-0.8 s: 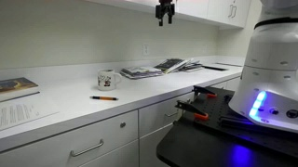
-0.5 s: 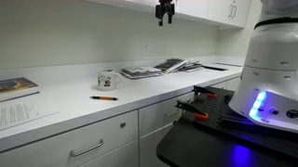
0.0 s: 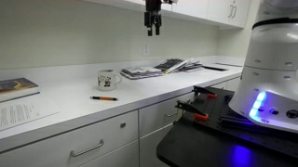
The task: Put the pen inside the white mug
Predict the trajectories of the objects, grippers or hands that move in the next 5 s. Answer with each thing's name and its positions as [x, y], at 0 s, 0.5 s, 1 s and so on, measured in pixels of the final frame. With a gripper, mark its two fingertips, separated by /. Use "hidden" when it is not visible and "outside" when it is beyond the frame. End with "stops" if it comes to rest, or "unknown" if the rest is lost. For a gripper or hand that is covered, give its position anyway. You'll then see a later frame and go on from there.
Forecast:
orange and black pen: [104, 98] [104, 98] [104, 98] [104, 98] [104, 98] [104, 98] [104, 98] [102, 90] [106, 76] [108, 69] [107, 67]
gripper: [157, 35]/[150, 36] [141, 56]/[139, 56] [130, 76]/[130, 79] [116, 85]/[116, 91] [104, 91]/[98, 97] [102, 96]/[95, 101] [98, 98]/[97, 99] [94, 91]/[93, 92] [97, 75]/[97, 74] [105, 65]/[105, 64] [106, 67]/[107, 66]

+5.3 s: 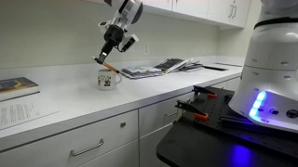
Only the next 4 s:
orange and black pen: [107, 65] [96, 58] [92, 52] [98, 51] [98, 60] [102, 65] [105, 66] [106, 71] [106, 78]
gripper: [100, 64]/[101, 63] [90, 54]/[91, 54] [89, 49]/[89, 49] [96, 48]/[95, 48] [96, 56]/[95, 56] [100, 62]/[100, 62] [101, 61]/[101, 62] [106, 58]/[107, 62] [110, 60]/[113, 64]

